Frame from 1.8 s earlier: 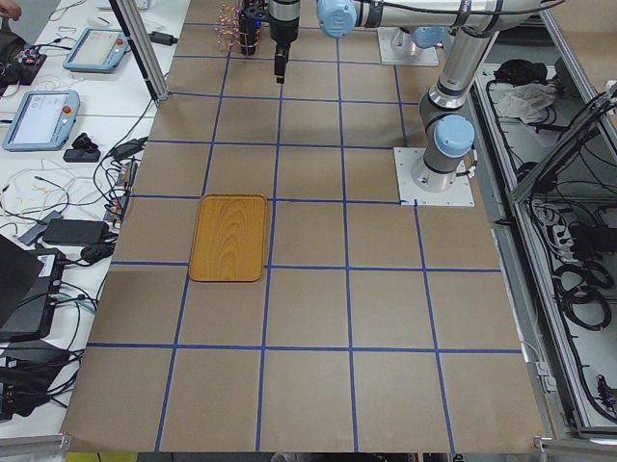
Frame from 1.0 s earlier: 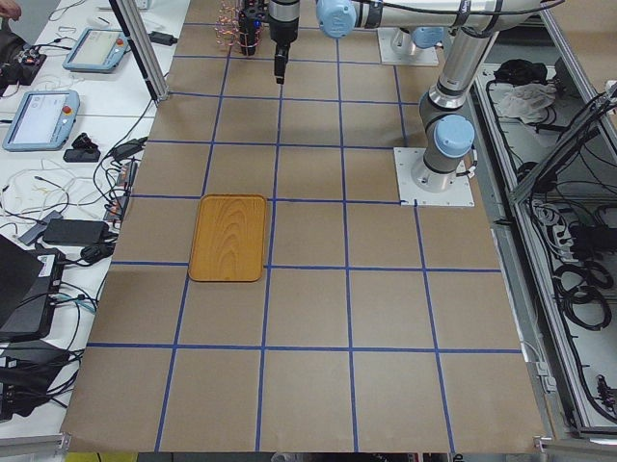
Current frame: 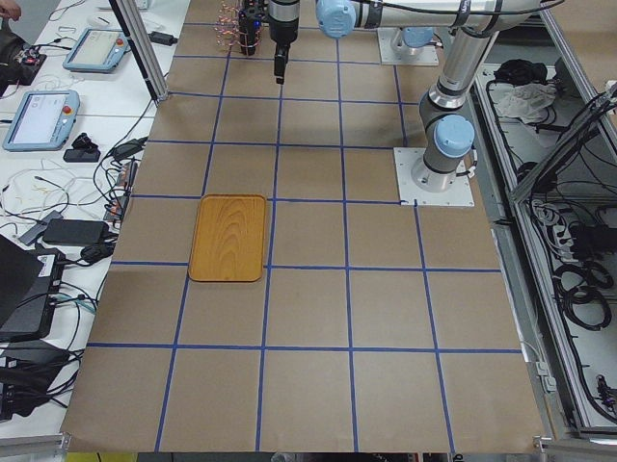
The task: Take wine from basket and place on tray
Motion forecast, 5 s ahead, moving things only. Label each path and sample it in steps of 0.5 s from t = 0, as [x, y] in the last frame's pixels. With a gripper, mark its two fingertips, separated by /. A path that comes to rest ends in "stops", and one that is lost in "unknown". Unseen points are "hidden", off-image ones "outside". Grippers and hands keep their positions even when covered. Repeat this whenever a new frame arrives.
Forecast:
dark wine bottle: hidden hidden hidden hidden hidden hidden hidden hidden [309, 84] [313, 100] [313, 107]
robot's left gripper: [281, 84]/[285, 64] [281, 84]/[285, 64] [281, 84]/[285, 64] [281, 84]/[285, 64] [280, 84]/[284, 64] [280, 84]/[284, 65] [279, 88]/[282, 68] [275, 98]/[278, 77] [274, 104]/[276, 83] [273, 108]/[275, 87] [273, 112]/[274, 89]
robot's right gripper: outside outside outside outside outside outside outside [302, 19]/[302, 13] [310, 59]/[311, 53] [315, 80]/[316, 74] [317, 82]/[318, 76]

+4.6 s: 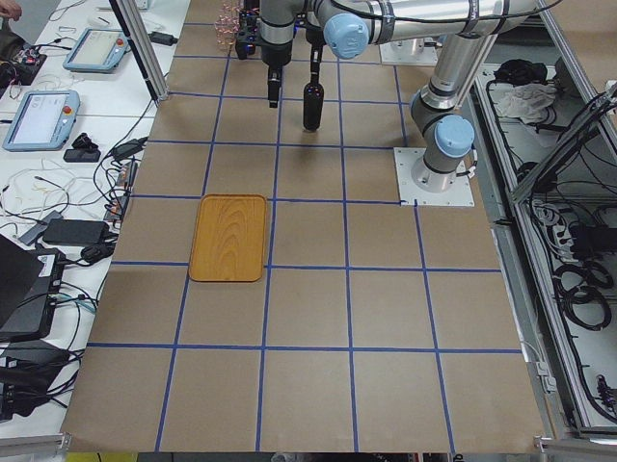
robot's left gripper: [273, 110]/[275, 88] [273, 112]/[274, 90] [273, 112]/[274, 90] [274, 107]/[276, 85] [285, 88]/[289, 68] [304, 87]/[308, 68] [313, 89]/[316, 70] [317, 94]/[320, 76] [320, 96]/[322, 83] [323, 90]/[323, 90] [319, 88]/[319, 88]
robot's right gripper: [316, 81]/[317, 75] [316, 83]/[317, 76] [312, 85]/[315, 68] [302, 50]/[304, 34] [296, 5]/outside outside outside outside outside stops

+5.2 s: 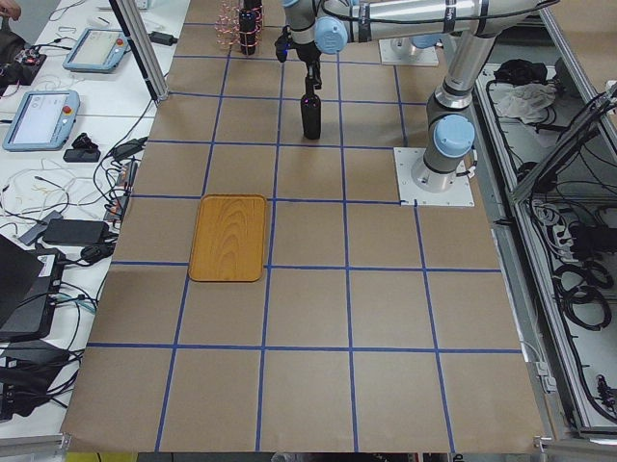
dark wine bottle: [310, 113] [312, 113] [313, 113] [313, 112] [303, 120] [274, 141] [246, 163] [238, 183] [232, 199] [226, 214] [220, 216]
robot's left gripper: [320, 88]/[320, 87] [317, 92]/[318, 77] [315, 94]/[317, 79] [318, 92]/[319, 85] [304, 86]/[305, 79] [273, 97]/[274, 90] [250, 137]/[252, 129] [239, 169]/[242, 160] [230, 190]/[234, 181] [229, 197]/[233, 188] [228, 199]/[235, 180]

